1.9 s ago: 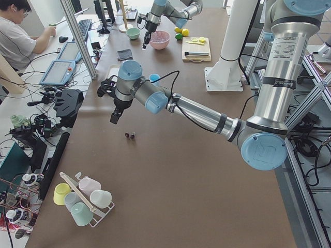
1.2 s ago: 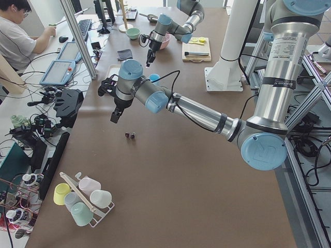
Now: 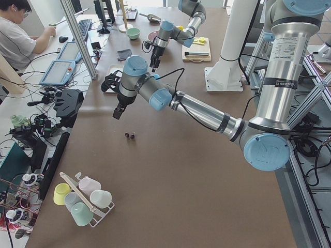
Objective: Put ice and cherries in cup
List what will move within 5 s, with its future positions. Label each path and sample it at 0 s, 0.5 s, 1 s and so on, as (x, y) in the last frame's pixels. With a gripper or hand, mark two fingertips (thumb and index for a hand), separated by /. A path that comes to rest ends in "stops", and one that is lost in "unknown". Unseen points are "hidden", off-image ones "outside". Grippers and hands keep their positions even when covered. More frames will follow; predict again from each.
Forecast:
pair of dark cherries: (130, 136) (130, 136) (130, 136) (130, 136) (130, 136) (130, 136) (130, 136) (130, 136) (130, 135) (128, 115) (131, 97)
person's hand: (51, 27)/(55, 27) (51, 27)/(55, 27) (51, 27)/(55, 27) (51, 27)/(55, 27) (51, 27)/(55, 27) (51, 27)/(56, 27) (52, 27)/(56, 27) (54, 27)/(60, 29) (55, 27)/(63, 31) stops
robot's left gripper: (117, 118)/(126, 105) (116, 111)/(124, 99) (121, 109)/(128, 97) (122, 116)/(127, 104) (123, 133)/(128, 121) (130, 137)/(135, 126) (132, 140)/(137, 130) (132, 141)/(137, 132) (133, 137)/(134, 134) (129, 121)/(131, 119) (132, 90)/(133, 88)
robot's right gripper: (151, 71)/(149, 66) (141, 54)/(140, 49) (134, 27)/(134, 23) (141, 14)/(140, 9) (146, 7)/(145, 2) (147, 6)/(146, 1) (147, 6)/(146, 0) (146, 5)/(145, 0) (147, 5)/(146, 0) stops

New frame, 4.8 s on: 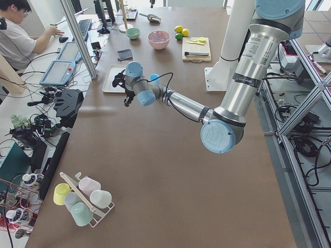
pair of dark cherries: (127, 104) (136, 88) (144, 75) (150, 76) (154, 78) hidden hidden hidden hidden hidden hidden
robot's left gripper: (129, 103)/(131, 101) (138, 78)/(139, 76) (148, 72)/(150, 70) (155, 73)/(156, 71) (156, 75)/(158, 71) (147, 81)/(153, 71) (132, 95)/(138, 83) (122, 108)/(128, 95) (118, 133)/(122, 118) (116, 151)/(118, 134) (116, 158)/(118, 141)
robot's right gripper: (150, 5)/(149, 0) (150, 6)/(149, 0) (150, 6)/(149, 1) (150, 6)/(149, 1) (150, 6)/(149, 0) (149, 3)/outside (151, 2)/outside (154, 2)/outside (156, 0)/outside stops

